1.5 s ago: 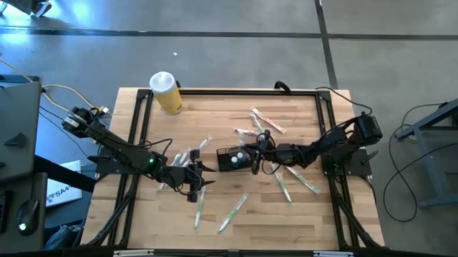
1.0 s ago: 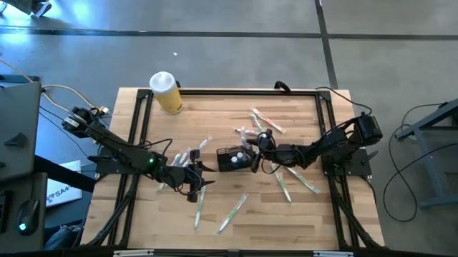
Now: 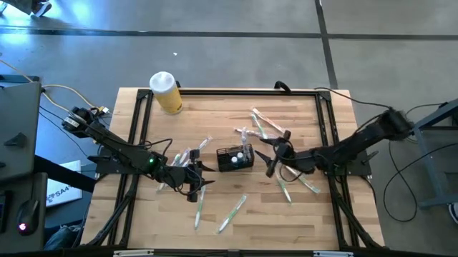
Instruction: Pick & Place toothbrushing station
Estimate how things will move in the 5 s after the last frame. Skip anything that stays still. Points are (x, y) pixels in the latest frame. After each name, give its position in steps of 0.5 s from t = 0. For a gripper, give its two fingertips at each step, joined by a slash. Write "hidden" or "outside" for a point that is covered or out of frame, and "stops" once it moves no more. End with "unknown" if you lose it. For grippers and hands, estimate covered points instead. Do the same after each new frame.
wrapped green toothbrush: (281, 183) (281, 183) (281, 183) (281, 182) (282, 176) (281, 173) (269, 170) (256, 167) (251, 158) (247, 152) (246, 153)
robot's right gripper: (255, 150)/(260, 140) (274, 183)/(275, 175) (272, 182)/(277, 175) (271, 177)/(277, 171) (277, 167)/(280, 163) (273, 168)/(273, 168) (261, 170)/(261, 169) (254, 164)/(254, 164) (252, 151)/(252, 150) (247, 150)/(247, 150) (247, 152)/(247, 152)

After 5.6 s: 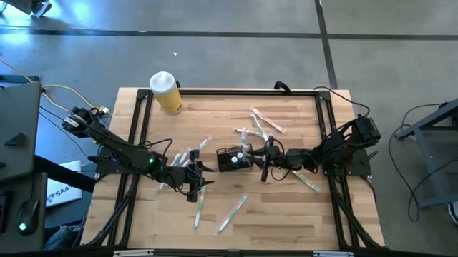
wrapped green toothbrush: (200, 206) (200, 206) (200, 206) (200, 206) (199, 206) (196, 203) (189, 197) (196, 178) (213, 158) (225, 148) (225, 149)
robot's left gripper: (215, 172)/(215, 180) (213, 172)/(213, 180) (202, 184)/(205, 190) (196, 198)/(202, 201) (197, 193)/(203, 195) (187, 191)/(191, 193) (192, 187)/(192, 187) (205, 175)/(205, 175) (220, 144)/(220, 144) (230, 142)/(230, 142) (232, 144)/(232, 144)
robot's right gripper: (246, 156)/(247, 153) (249, 157)/(251, 147) (254, 163)/(257, 152) (256, 167)/(258, 156) (256, 167)/(259, 156) (257, 170)/(259, 159) stops

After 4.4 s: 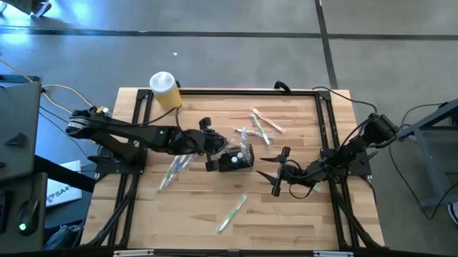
robot's left gripper: (229, 142)/(229, 142) (232, 143)/(232, 143) (227, 146)/(227, 146) (225, 147)/(225, 147) (226, 149)/(226, 149) (226, 149)/(226, 149) (226, 150)/(227, 152) (225, 145)/(226, 151) (215, 151)/(215, 157) (202, 170)/(202, 175) (181, 181)/(183, 184)

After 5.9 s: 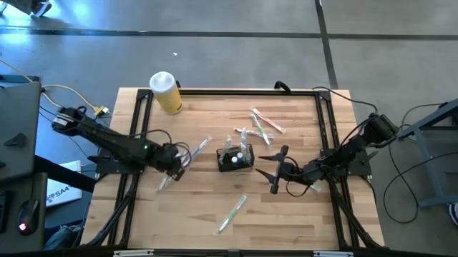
wrapped green toothbrush: (169, 173) (169, 173) (170, 173) (169, 172) (171, 167) (186, 164) (216, 170) (225, 157) (226, 148) (221, 147) (221, 147)
robot's left gripper: (172, 166)/(175, 169) (173, 160)/(177, 162) (172, 159)/(176, 161) (172, 161)/(175, 163) (175, 159)/(175, 159) (191, 146)/(191, 146) (222, 167)/(222, 167) (236, 144)/(236, 144) (232, 140)/(232, 140) (224, 141)/(224, 141) (224, 142)/(224, 142)

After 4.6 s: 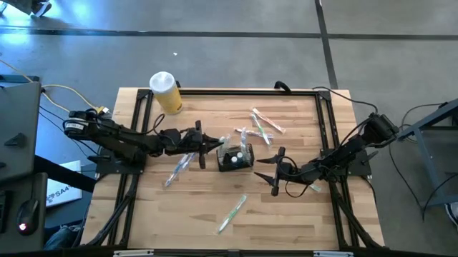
robot's left gripper: (224, 142)/(224, 142) (224, 141)/(224, 141) (226, 143)/(226, 143) (227, 144)/(227, 144) (228, 146)/(228, 146) (227, 147)/(227, 148) (226, 142)/(228, 150) (215, 136)/(217, 145) (193, 171)/(192, 180) (168, 179)/(172, 186) (168, 176)/(173, 183)

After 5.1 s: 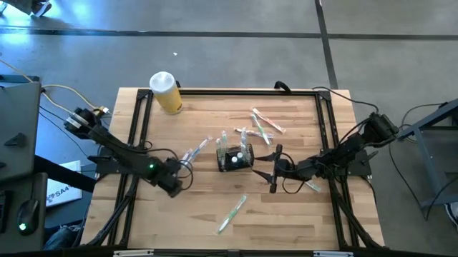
wrapped blue toothbrush: (178, 168) (178, 168) (175, 170) (195, 189) (219, 209) (246, 201) (254, 202) (259, 194) (259, 190) (258, 187) (257, 184)
wrapped purple toothbrush: (197, 152) (197, 152) (206, 169) stops
robot's left gripper: (168, 175)/(174, 182) (161, 180)/(165, 186) (155, 182)/(155, 182) (165, 182)/(165, 182) (201, 187)/(201, 187) (236, 178)/(236, 178) (246, 177)/(246, 177) (250, 171)/(250, 171) (251, 170)/(251, 170) (252, 177)/(252, 177) (250, 176)/(247, 177)
robot's right gripper: (252, 170)/(254, 159) (252, 170)/(254, 160) (252, 170)/(254, 160) (252, 174)/(253, 163) (256, 192)/(251, 184) (253, 188)/(249, 178) (253, 189)/(249, 178) (252, 188)/(249, 178) (252, 187)/(249, 177) (250, 181)/(250, 181) (250, 180)/(250, 180)

